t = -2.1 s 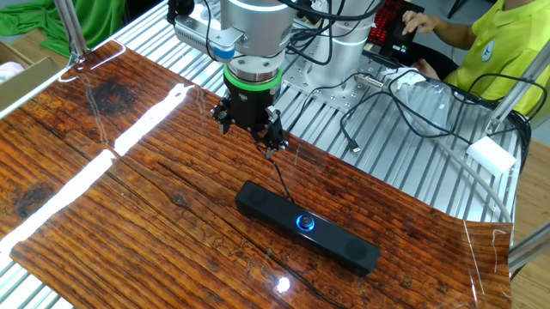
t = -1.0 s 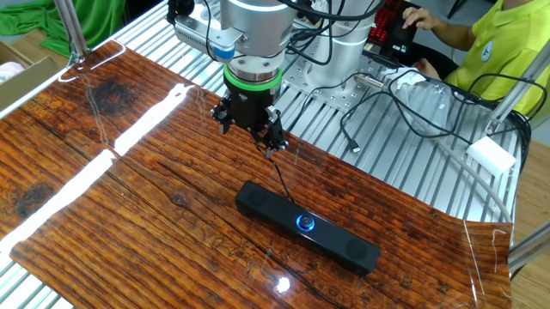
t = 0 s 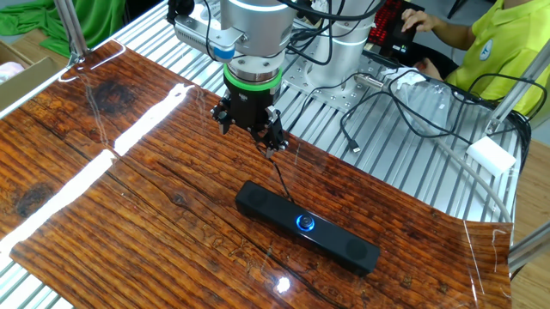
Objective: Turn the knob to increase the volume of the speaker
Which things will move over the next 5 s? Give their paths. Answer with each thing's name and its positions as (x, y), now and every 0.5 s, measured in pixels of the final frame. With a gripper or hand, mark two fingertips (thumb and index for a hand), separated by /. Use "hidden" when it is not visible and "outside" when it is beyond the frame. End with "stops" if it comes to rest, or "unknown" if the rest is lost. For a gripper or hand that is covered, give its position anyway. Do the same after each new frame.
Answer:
hand on the left: (425, 59)/(415, 65) (395, 27)/(382, 33) (381, 19)/(366, 24) (377, 27)/(363, 30) (387, 24)/(371, 25) (393, 23)/(377, 27) (392, 24)/(376, 28) (389, 24)/(373, 28) stops
hand on the right: (417, 29)/(402, 31) (416, 29)/(402, 29) (416, 28)/(401, 29) (415, 27)/(401, 29) (414, 24)/(401, 27) (412, 21)/(400, 24) (407, 20)/(394, 20) (399, 21)/(385, 14) stops
gripper: (270, 153)/(228, 132) (269, 154)/(229, 132) (256, 153)/(241, 140) (249, 148)/(248, 146) (249, 148)/(248, 146) (249, 148)/(248, 146) (249, 148)/(248, 146) (249, 148)/(248, 147) (249, 148)/(249, 148) (254, 150)/(254, 150) (268, 157)/(268, 157)

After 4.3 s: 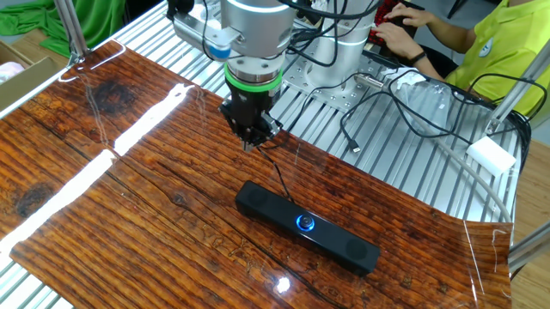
hand on the left: (388, 24)/(372, 27) (389, 22)/(373, 25) (389, 21)/(375, 23) (388, 20)/(374, 22) (397, 14)/(383, 16) outside outside outside outside outside outside
hand on the right: (403, 22)/(385, 16) (400, 20)/(383, 14) (396, 17)/(381, 12) (398, 18)/(381, 14) outside (416, 31)/(400, 32) outside outside outside outside outside
gripper: (250, 148)/(250, 148) (263, 154)/(263, 154) (274, 162)/(274, 162) (284, 169)/(284, 169) (291, 179)/(291, 179) (295, 191)/(295, 191) (296, 198)/(296, 198) stops

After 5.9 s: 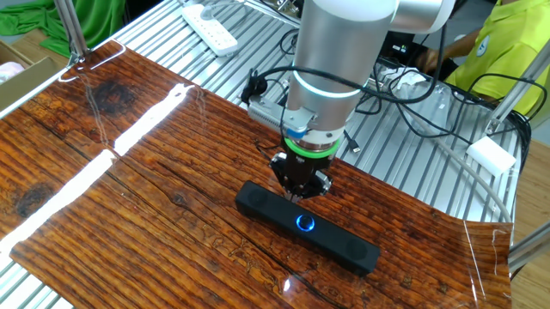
gripper: (297, 198)/(297, 198) (297, 198)/(297, 198) (297, 198)/(297, 198) (297, 197)/(297, 197) (297, 198)/(297, 198) (298, 199)/(298, 199) (299, 208)/(299, 208) (302, 215)/(302, 215) (303, 219)/(303, 219) (304, 223)/(304, 223) (305, 229)/(305, 229)

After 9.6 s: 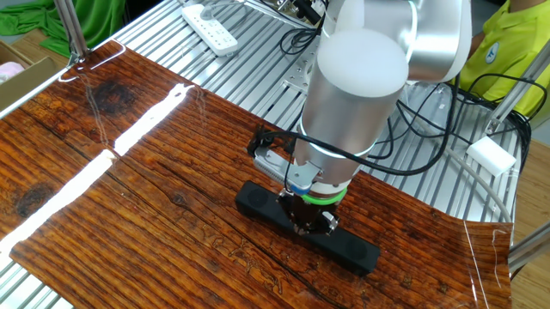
gripper: (304, 229)/(304, 229) (304, 228)/(304, 228) (306, 225)/(306, 225) (309, 221)/(309, 221) (311, 218)/(311, 218) (311, 218)/(311, 218) (314, 220)/(308, 216) (319, 225)/(303, 215) stops

